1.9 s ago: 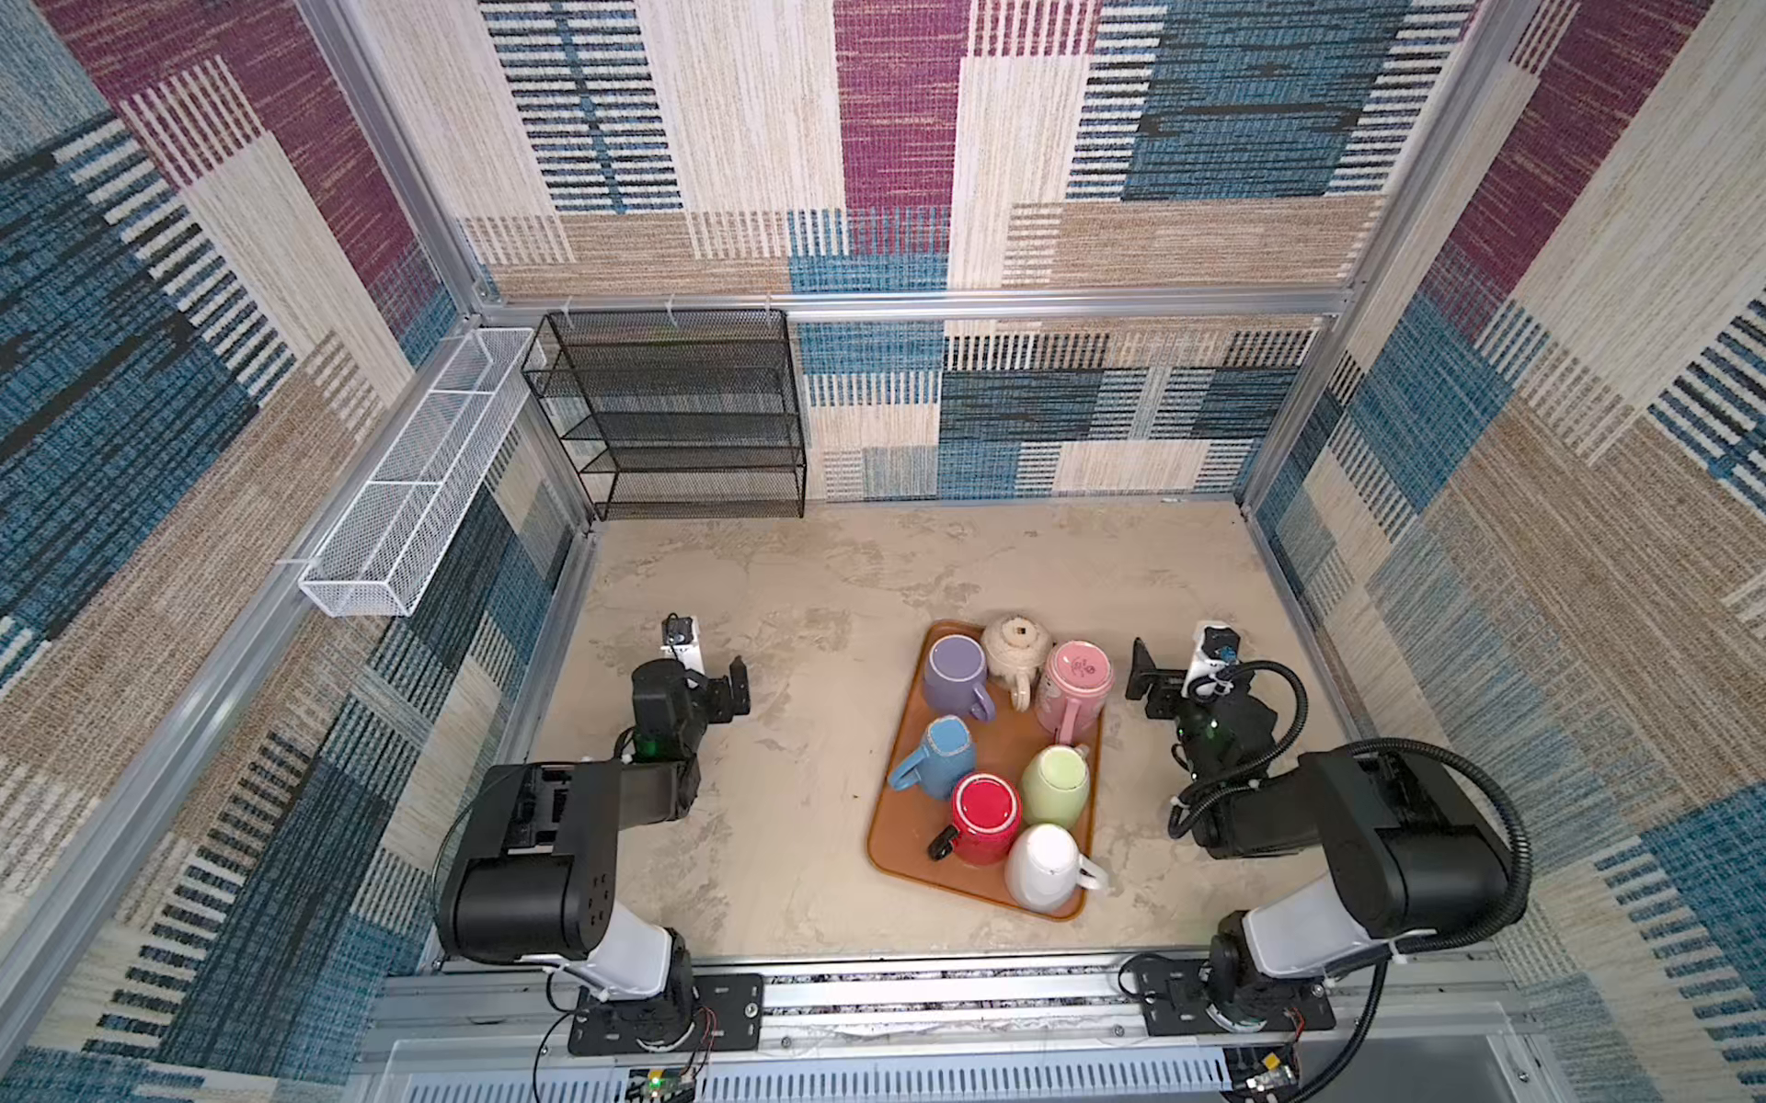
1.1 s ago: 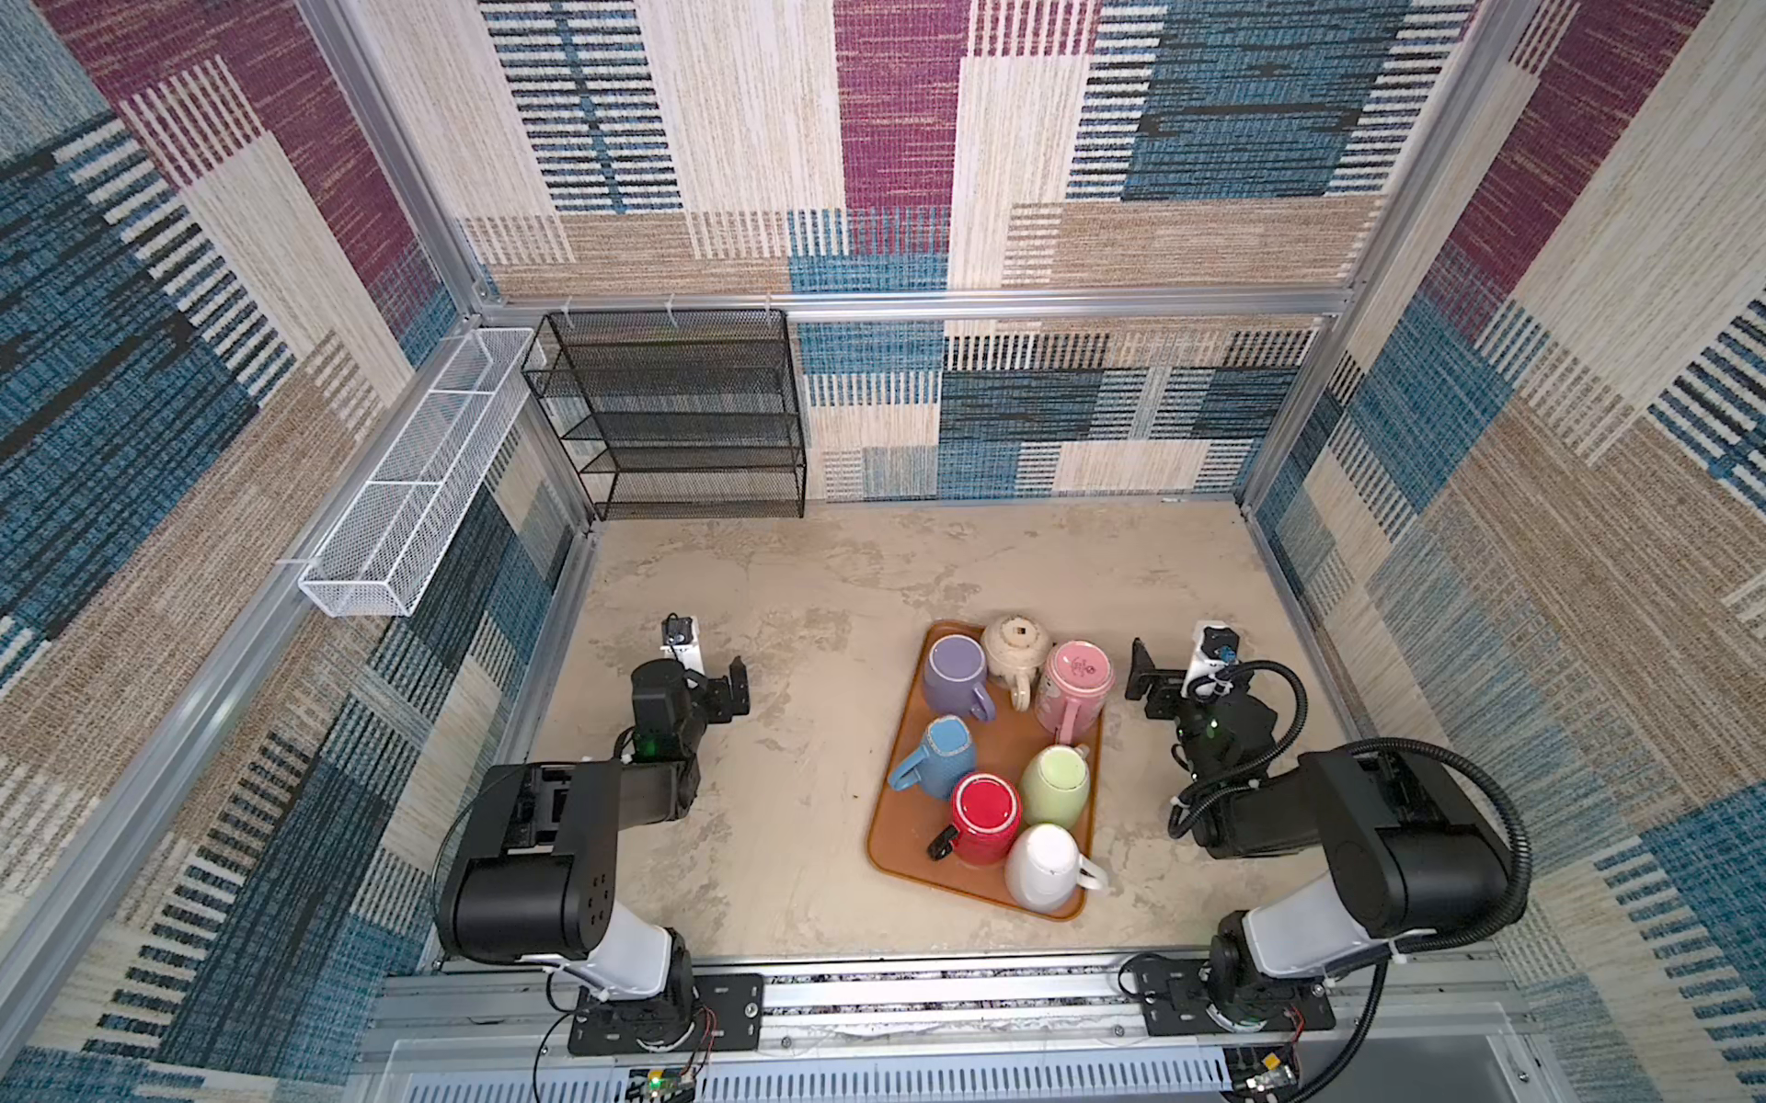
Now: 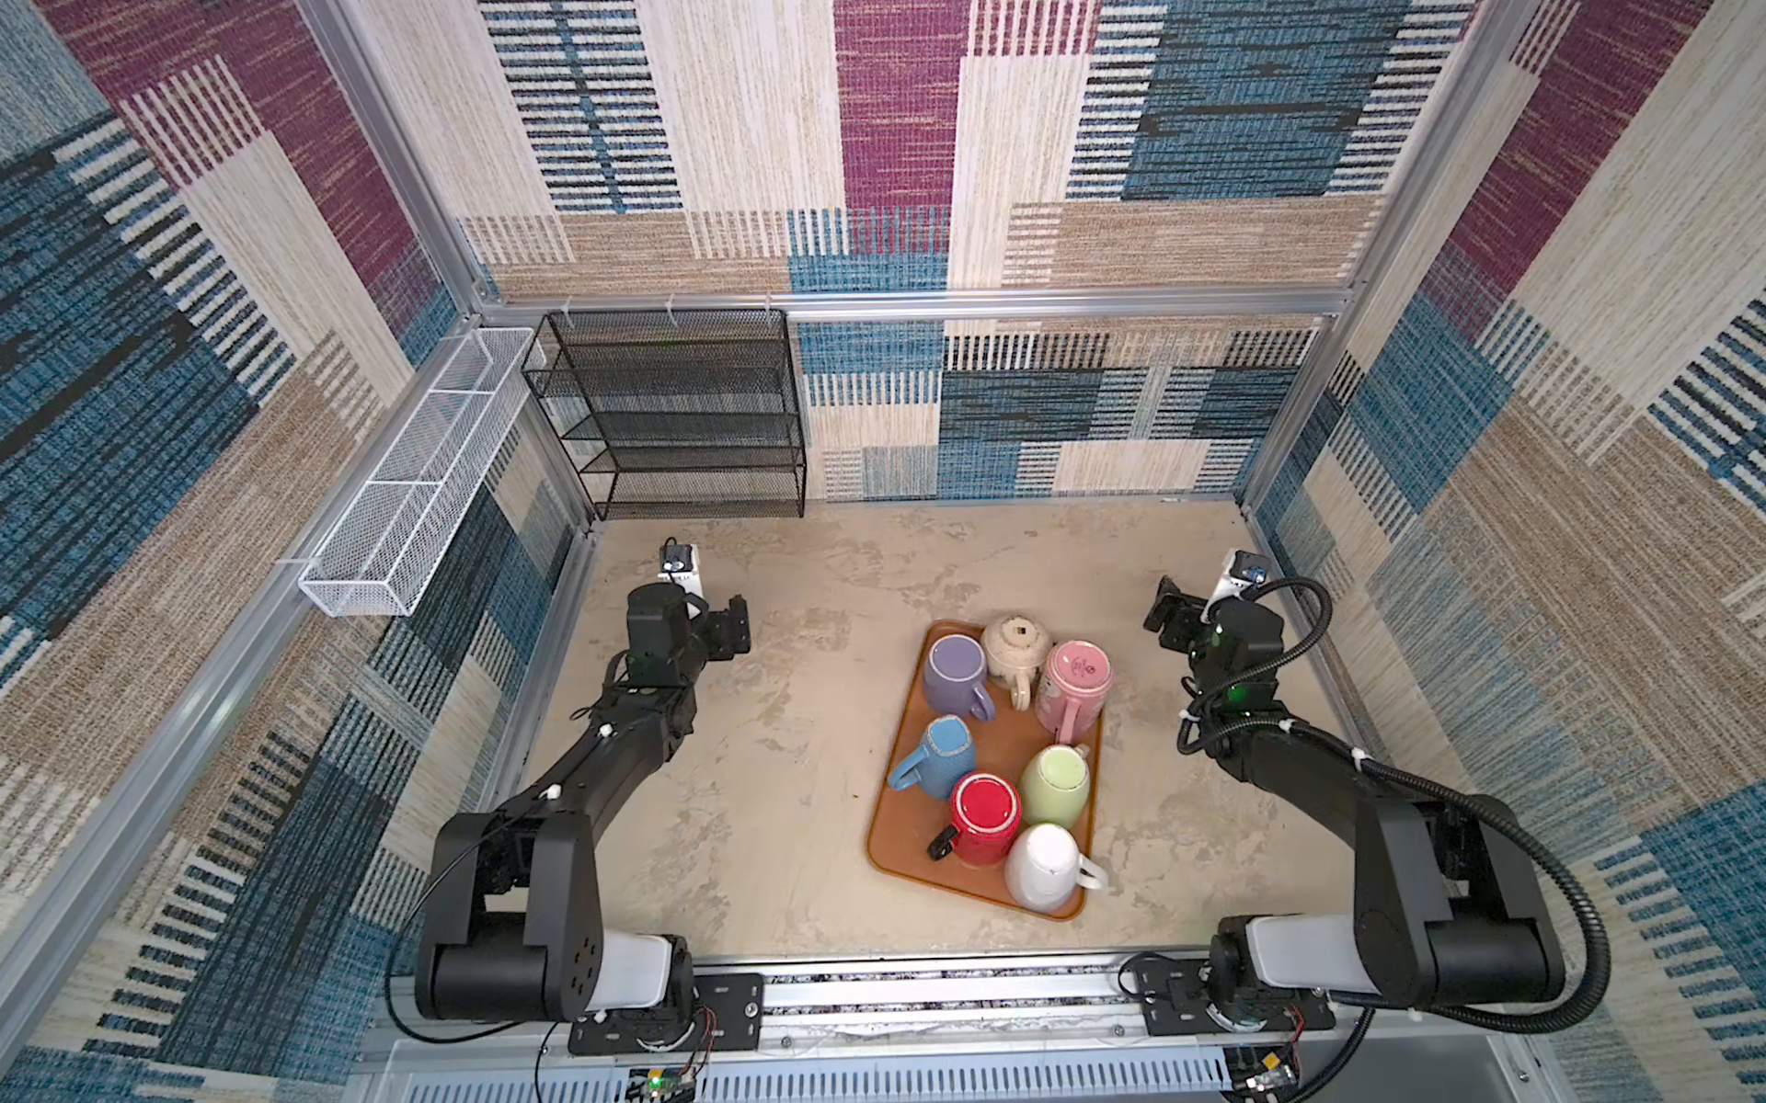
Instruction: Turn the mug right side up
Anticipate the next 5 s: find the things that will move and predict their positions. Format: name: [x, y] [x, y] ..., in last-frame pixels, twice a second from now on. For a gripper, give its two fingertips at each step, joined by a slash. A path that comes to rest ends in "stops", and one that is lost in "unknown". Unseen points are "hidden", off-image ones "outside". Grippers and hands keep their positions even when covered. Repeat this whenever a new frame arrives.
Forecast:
blue floral mug: [938, 756] [938, 756] [938, 756] [938, 756] [938, 756] [936, 758] [924, 765] [915, 771] [906, 779] stops
purple mug: [958, 676] [958, 676] [958, 676] [958, 676] [953, 676] [945, 678] [926, 683] [911, 688] [899, 697] stops
beige mug: [1015, 656] [1015, 656] [1015, 656] [1015, 656] [1008, 654] [998, 651] [974, 651] [957, 653] [946, 659] stops
pink mug: [1073, 689] [1073, 689] [1073, 689] [1073, 689] [1066, 687] [1058, 684] [1035, 682] [1020, 679] [1009, 684] stops
robot's left gripper: [676, 604]/[741, 601] [783, 606]/[829, 611] [856, 677]/[886, 679] [887, 705]/[912, 708] [899, 715]/[914, 716] [901, 718]/[904, 718] [883, 731]/[886, 731] [867, 744]/[871, 744] [859, 746]/[862, 746] [844, 745]/[860, 745] [827, 715]/[863, 715]
robot's right gripper: [1166, 580]/[1233, 598] [1145, 634]/[1185, 652] [1123, 695]/[1147, 708] [1109, 714]/[1126, 724] [1093, 709]/[1110, 717] [1092, 707]/[1097, 709] [1069, 697]/[1072, 698] [1051, 695]/[1054, 696] [1043, 697]/[1051, 699] [1054, 697]/[1080, 704] [1077, 670]/[1113, 677]

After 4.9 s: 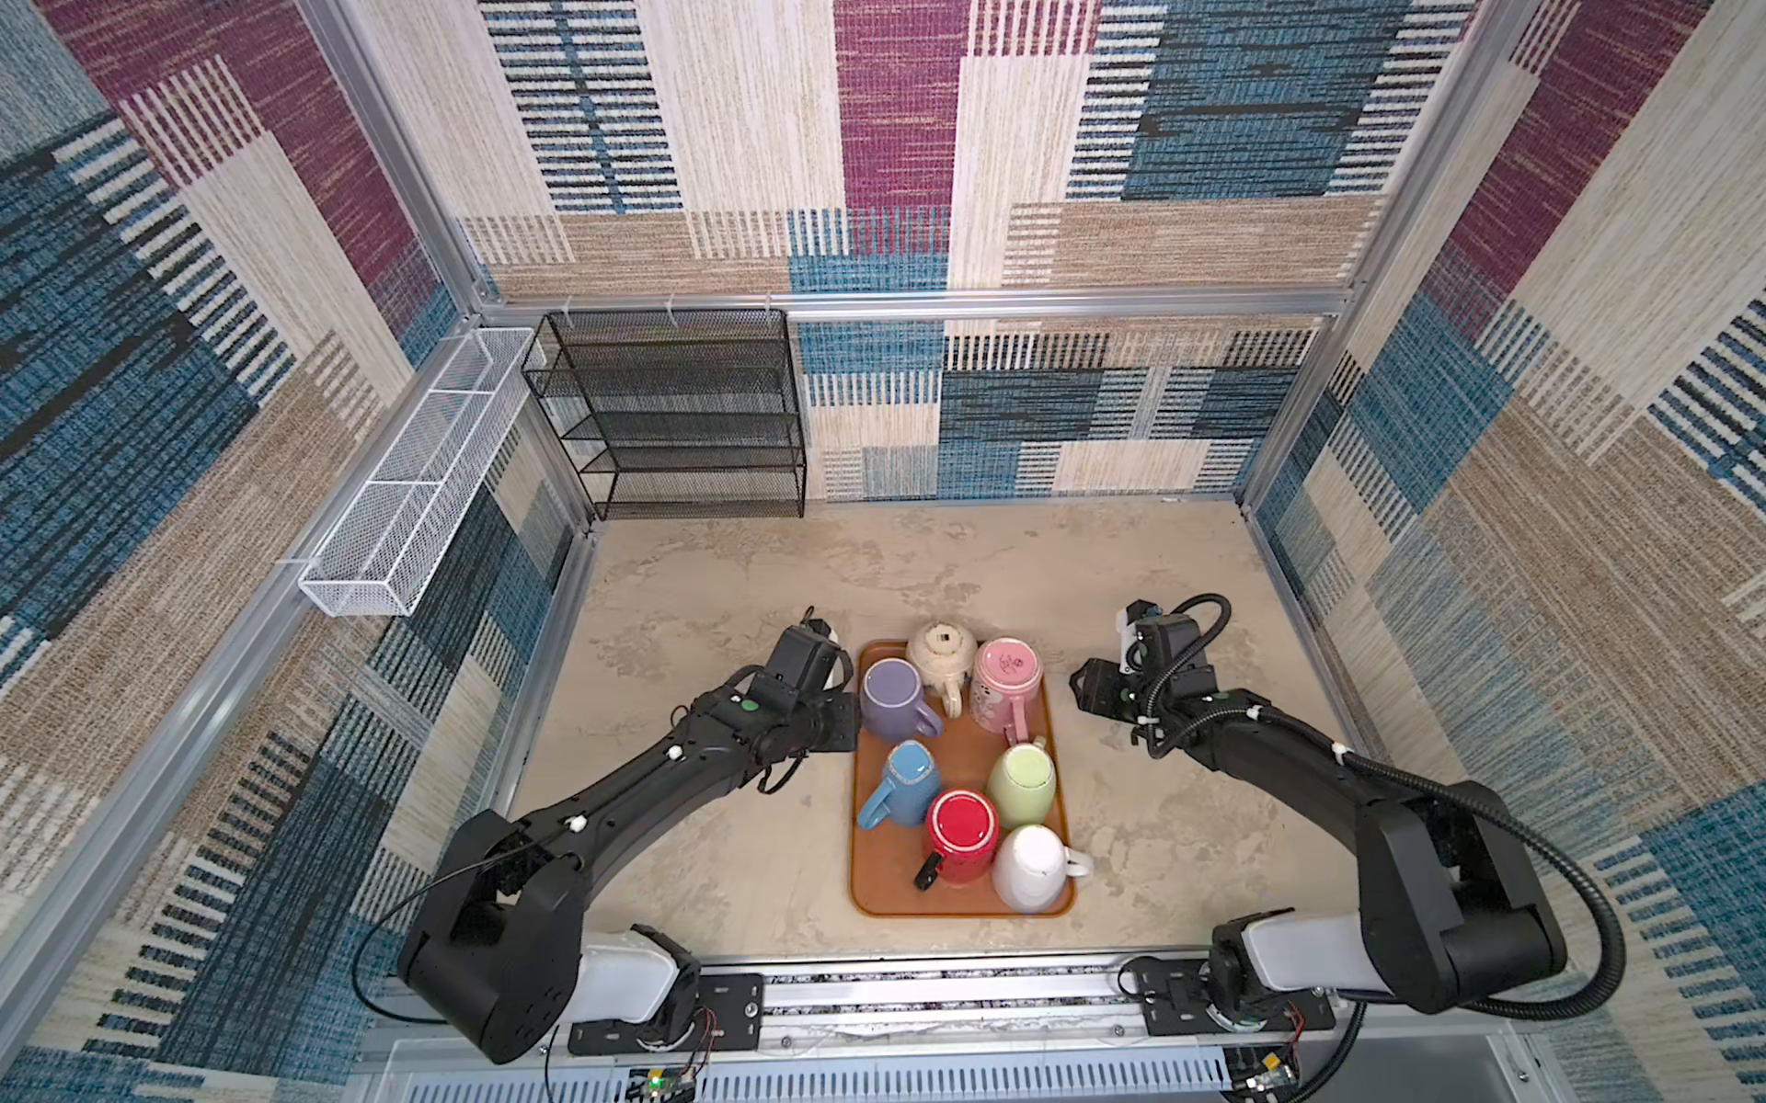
blue floral mug: [902, 783] [902, 783] [902, 783] [904, 783] [907, 783] [909, 782] [911, 780] [911, 775] [913, 764] [921, 736] [935, 693]
robot's left gripper: [832, 721]/[861, 721] [810, 706]/[848, 712] [828, 763]/[856, 786] [859, 782]/[881, 812] [862, 775]/[884, 803] [872, 776]/[891, 801] [878, 784]/[890, 799] [882, 786]/[891, 795] [883, 776]/[892, 785] [887, 750]/[896, 759] [904, 707]/[914, 716]
robot's right gripper: [1072, 680]/[1107, 688] [1081, 656]/[1119, 658] [1069, 671]/[1102, 667] [1061, 669]/[1090, 660] [1057, 676]/[1086, 667] [1056, 677]/[1085, 668] [1056, 678]/[1085, 670] [1058, 677]/[1087, 668] [1060, 679]/[1091, 668] [1055, 686]/[1090, 671] [1050, 722]/[1073, 697]

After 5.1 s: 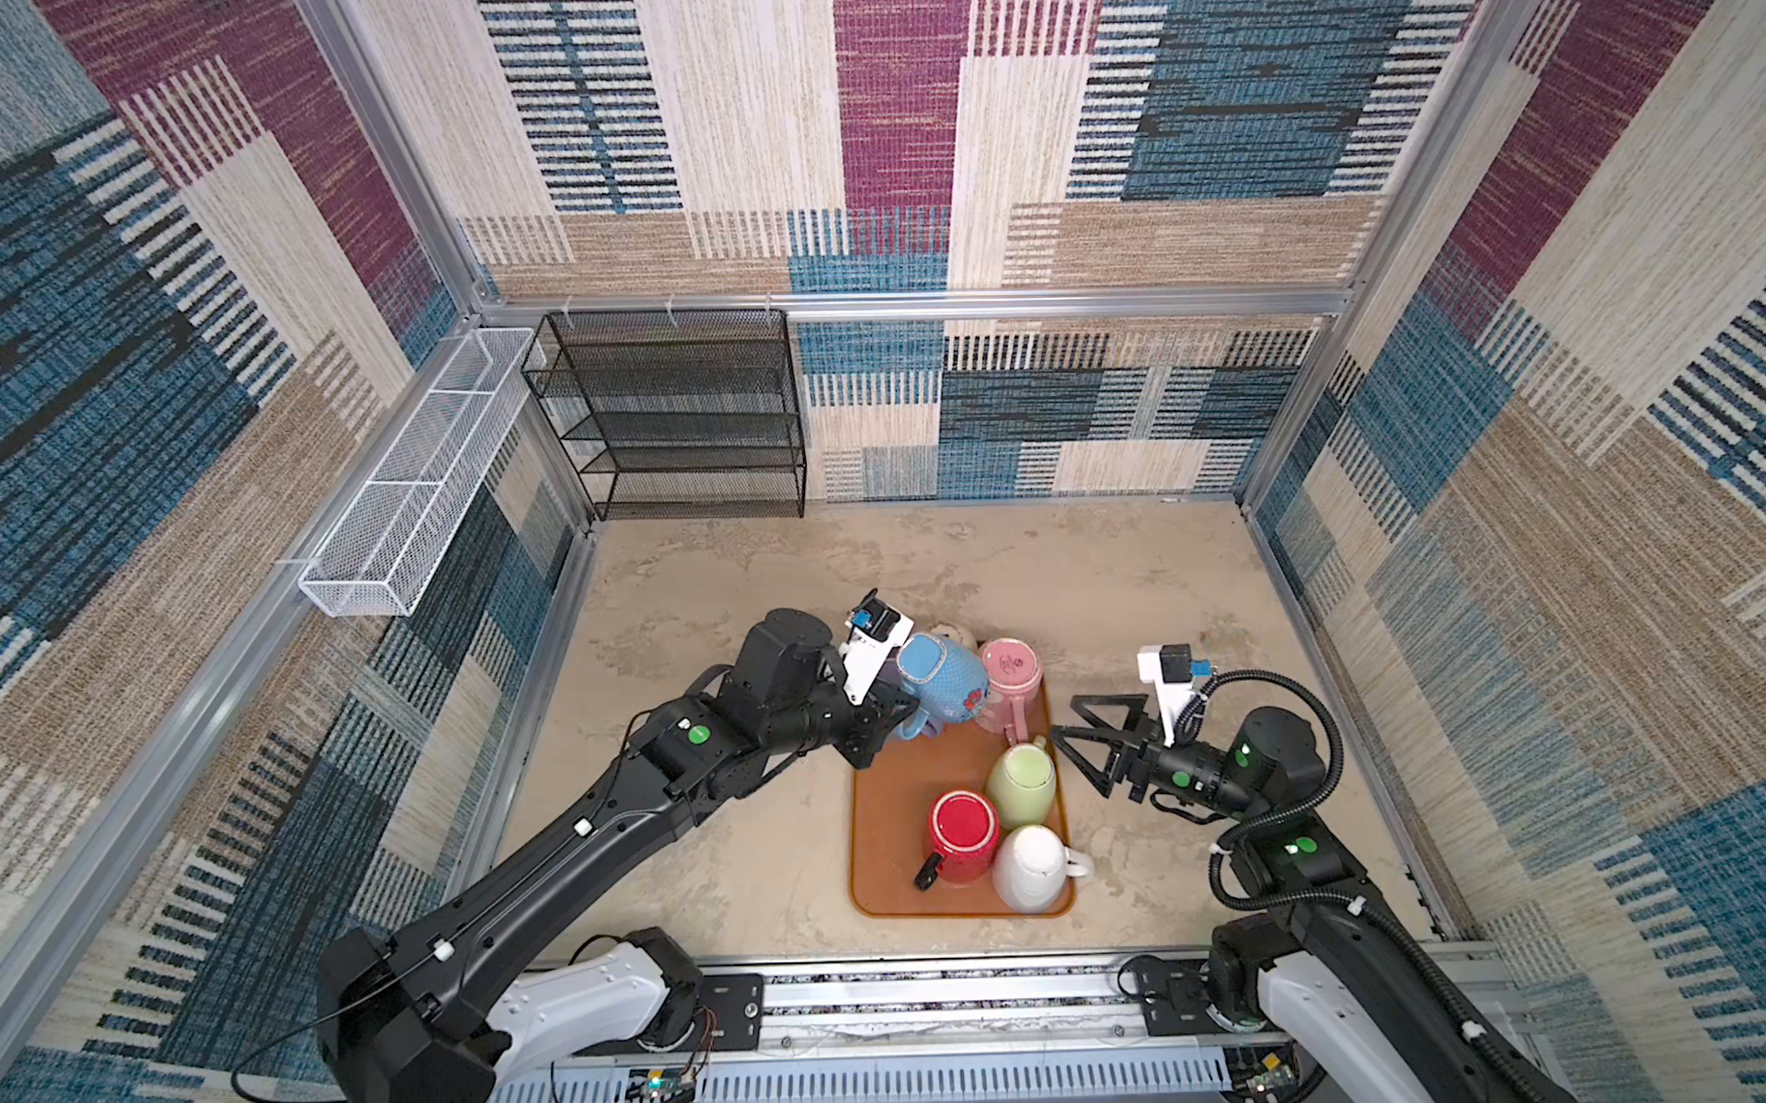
blue floral mug: [938, 681] [963, 637] [985, 599] [1006, 561] [1020, 543] [1024, 542] [1027, 540] [1029, 540] [1039, 538] [1060, 538] [1077, 549]
robot's left gripper: [907, 696]/[917, 705] [926, 658]/[935, 664] [957, 613]/[964, 618] [979, 581]/[986, 586] [990, 570]/[995, 574] [993, 573]/[998, 578] [999, 573]/[1003, 577] [1000, 575]/[1004, 579] [961, 586]/[994, 607] [847, 607]/[902, 606] [790, 650]/[860, 652]
robot's right gripper: [1051, 731]/[1071, 703] [1044, 738]/[1044, 716] [1046, 698]/[1034, 674] [1038, 644]/[1025, 625] [1030, 620]/[1017, 603] [1030, 595]/[1019, 584] [1022, 587]/[1017, 583] [1023, 589]/[1020, 586] [1035, 585]/[1033, 582] [1057, 582]/[1060, 582] [1074, 592]/[1081, 593]

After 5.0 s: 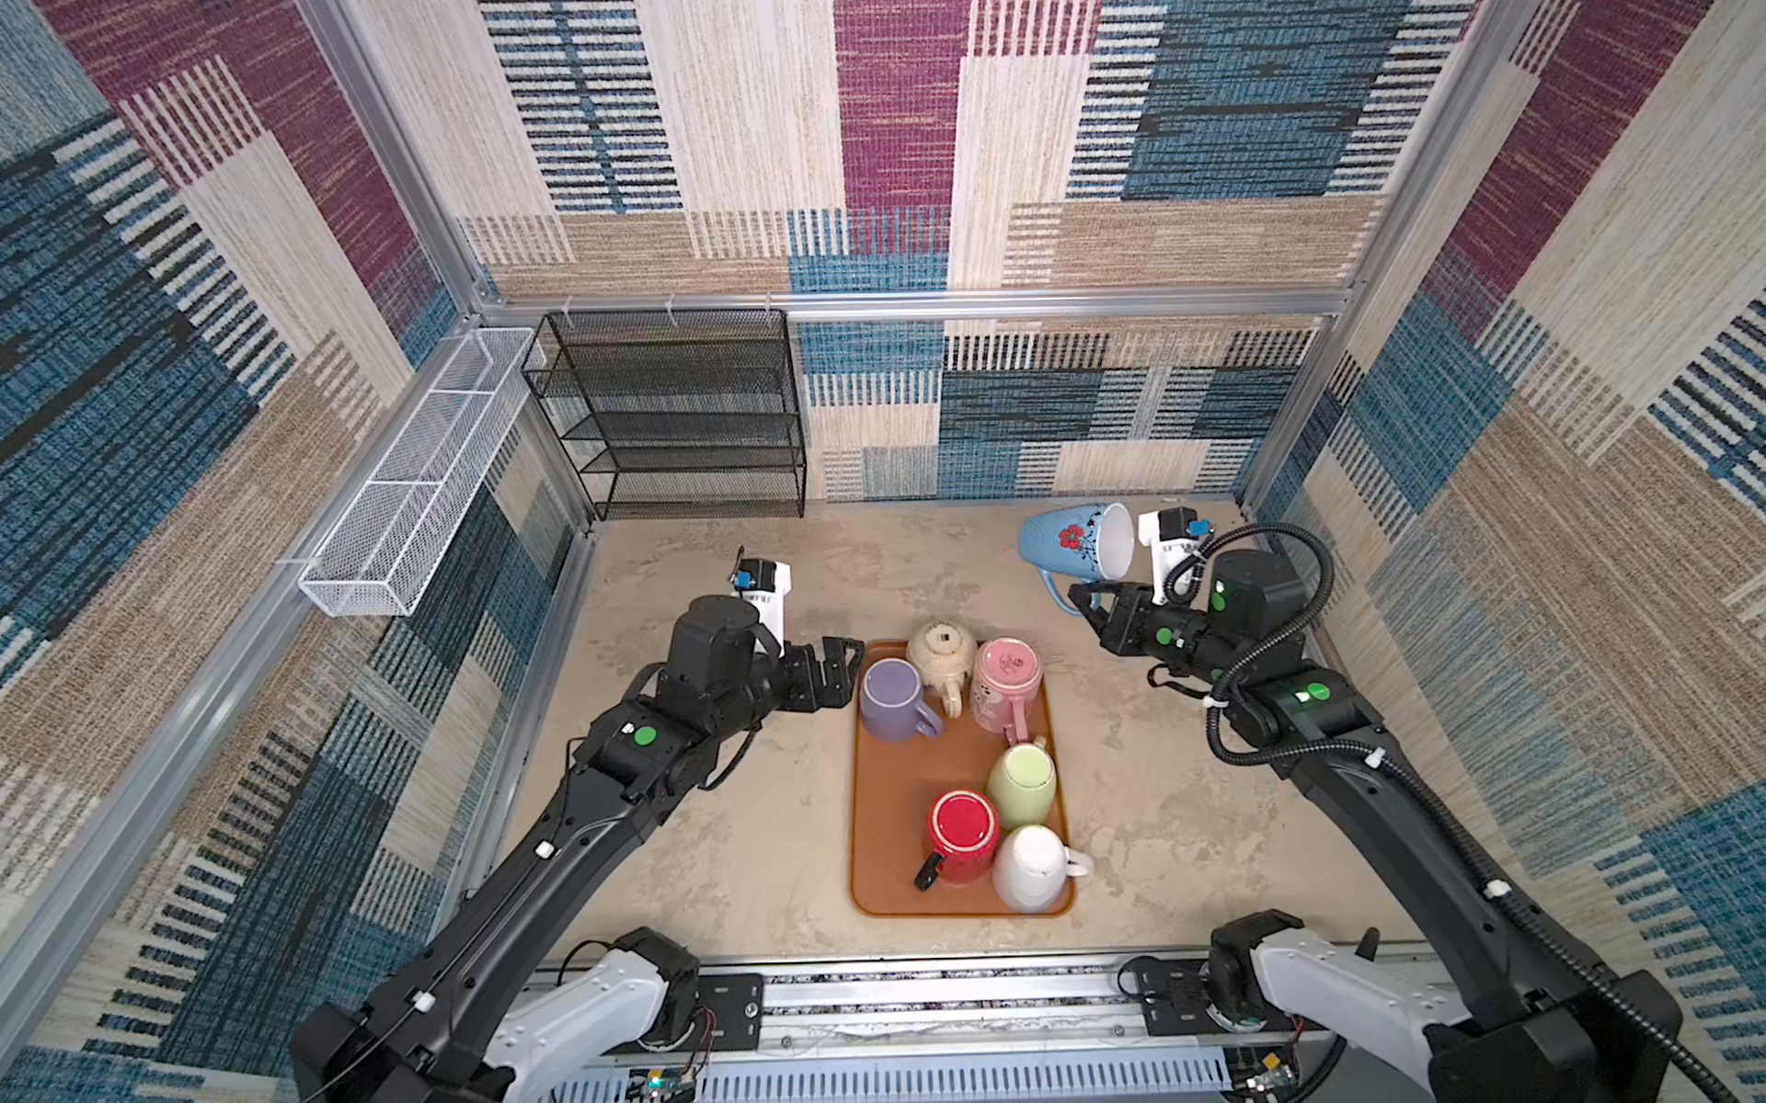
blue floral mug: [1076, 546] [1090, 593] [1131, 590] [1163, 590] [1180, 588] stops
robot's left gripper: [791, 647]/[861, 648] [800, 677]/[868, 689] [797, 704]/[863, 725] [797, 708]/[864, 729] [792, 712]/[860, 734] [792, 713]/[859, 737] [792, 713]/[859, 738] [793, 713]/[861, 738] [794, 708]/[861, 731] [790, 717]/[852, 736] [785, 734]/[845, 748]
robot's right gripper: [1072, 590]/[1079, 590] [1092, 634]/[1102, 635] [1129, 629]/[1139, 630] [1162, 624]/[1173, 625] [1185, 613]/[1195, 614] [1179, 615]/[1189, 617] [1168, 616]/[1200, 620] [1173, 594]/[1218, 602] [1103, 572]/[1145, 572] [1031, 625]/[1057, 619] [955, 671]/[957, 670]

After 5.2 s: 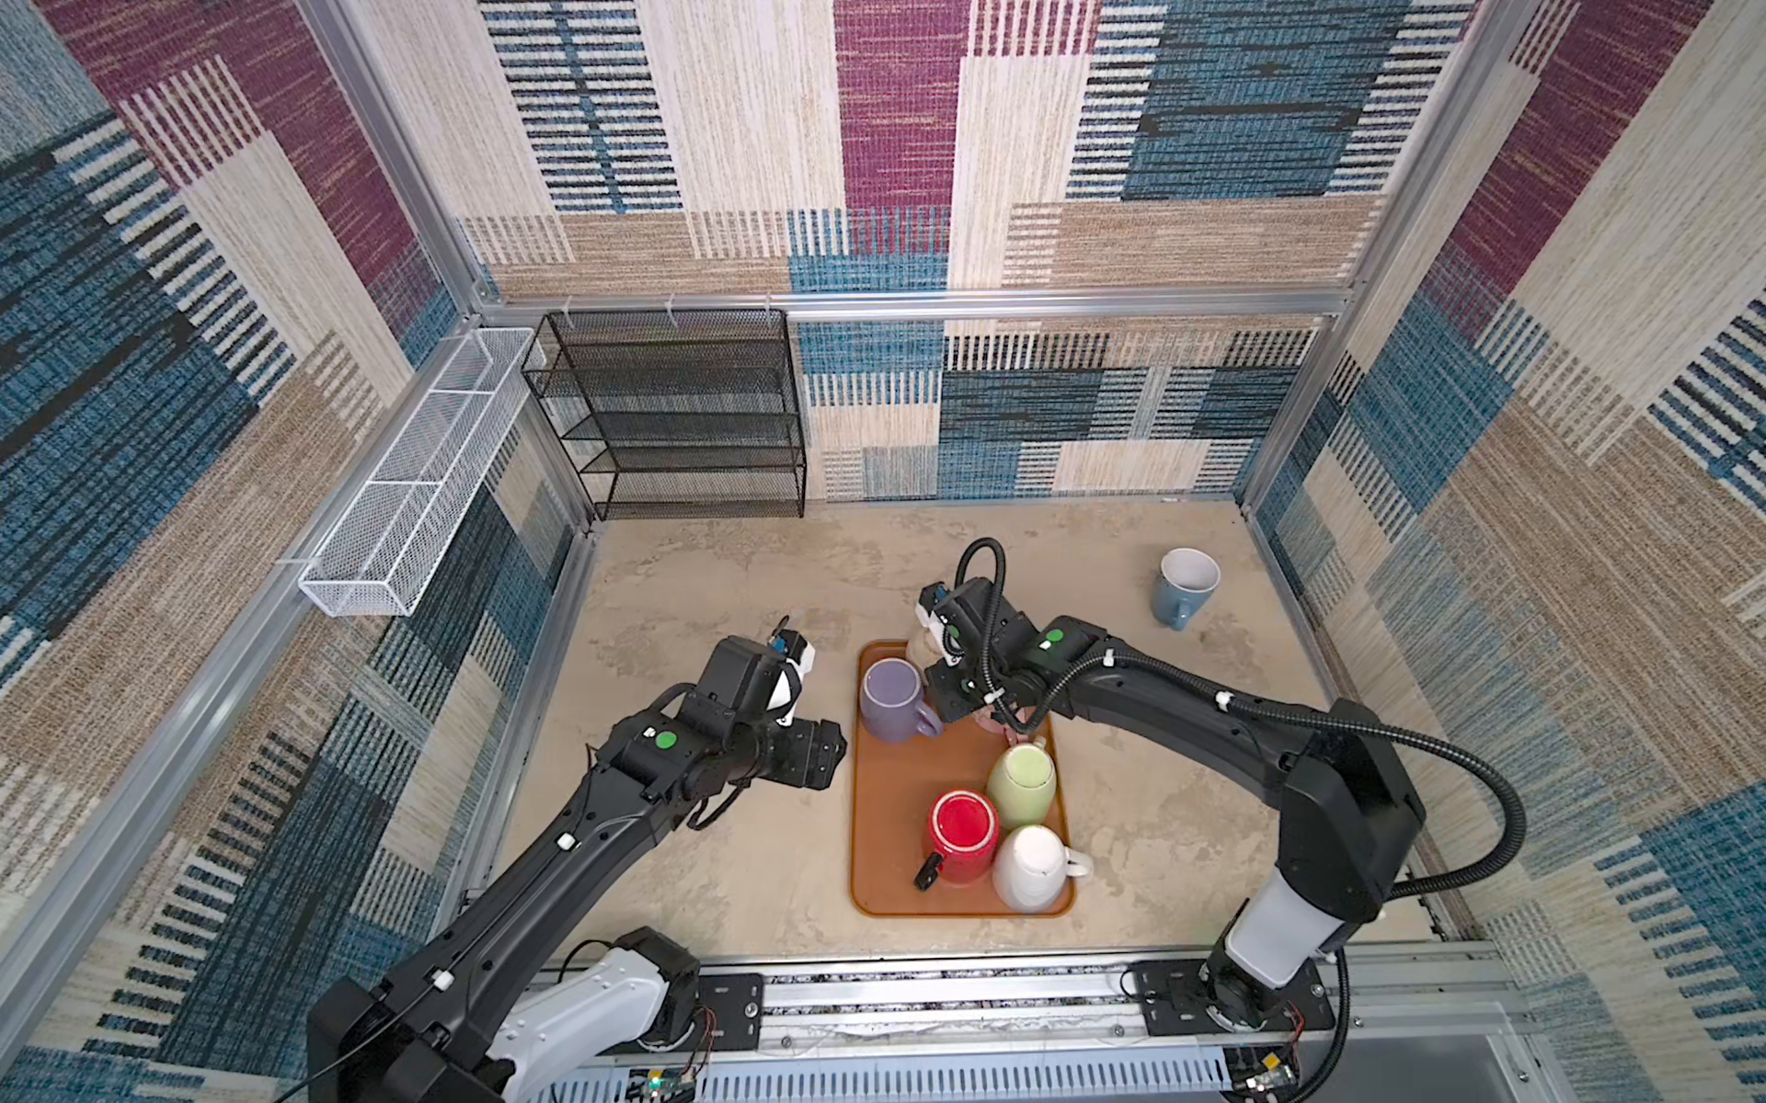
robot's left gripper: [784, 736]/[844, 749] [780, 740]/[840, 753] [779, 741]/[839, 754] [786, 735]/[840, 747] [816, 734]/[865, 747] [838, 734]/[879, 748] [856, 733]/[888, 744] [866, 733]/[889, 740] stops
robot's right gripper: [941, 684]/[942, 683] [930, 709]/[932, 708] [892, 729]/[893, 728] [884, 731]/[886, 730] [955, 688]/[976, 680] [1003, 676]/[1036, 669] stops

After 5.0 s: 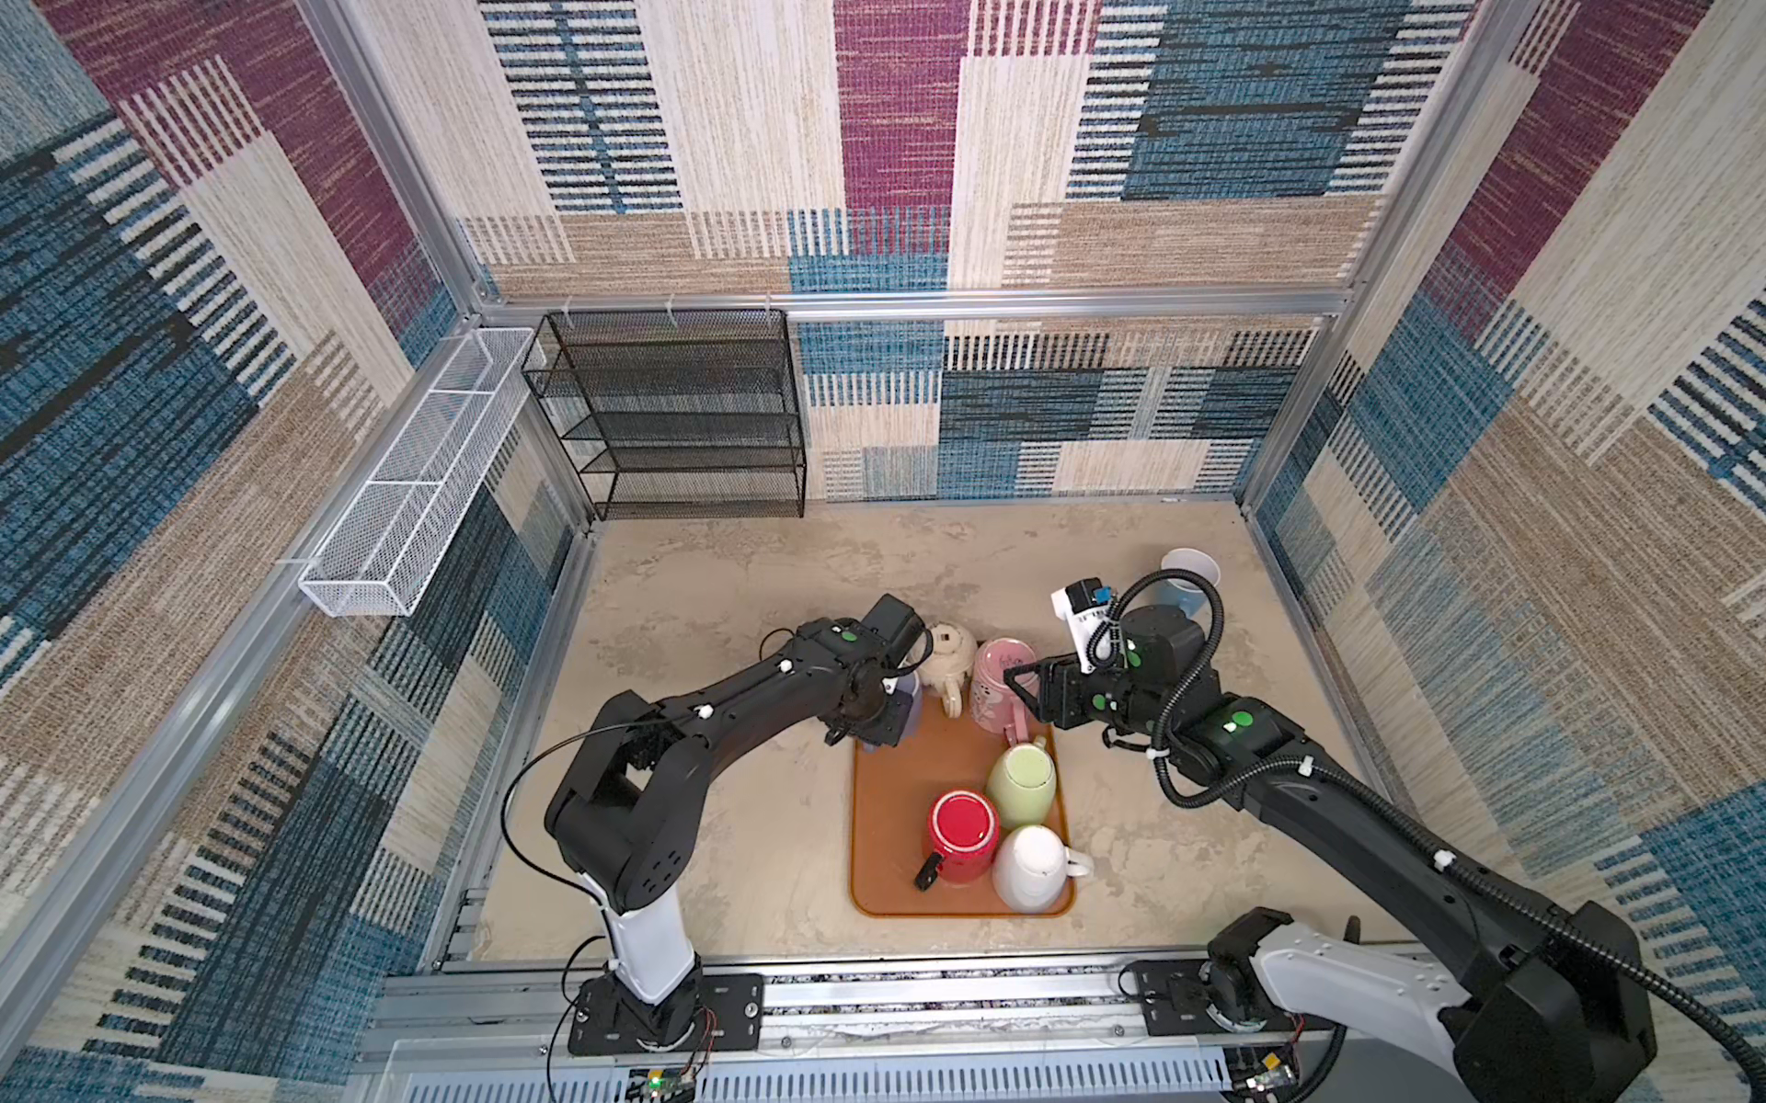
purple mug: [891, 703] [891, 703] [897, 698] [905, 686] [905, 672] [906, 654] [915, 623] [923, 597] [928, 592] stops
robot's left gripper: [873, 728]/[882, 732] [872, 728]/[882, 732] [874, 720]/[884, 724] [881, 715]/[892, 718] [888, 710]/[898, 710] [897, 693]/[904, 691] [909, 665]/[914, 663] [918, 640]/[921, 638] stops
robot's right gripper: [1006, 675]/[1037, 668] [1007, 675]/[1037, 667] [1007, 676]/[1037, 667] [1005, 681]/[1033, 670] [998, 703]/[1021, 690] [984, 712]/[1000, 701] [972, 703]/[980, 693] [962, 676]/[963, 666] [949, 645]/[945, 641] stops

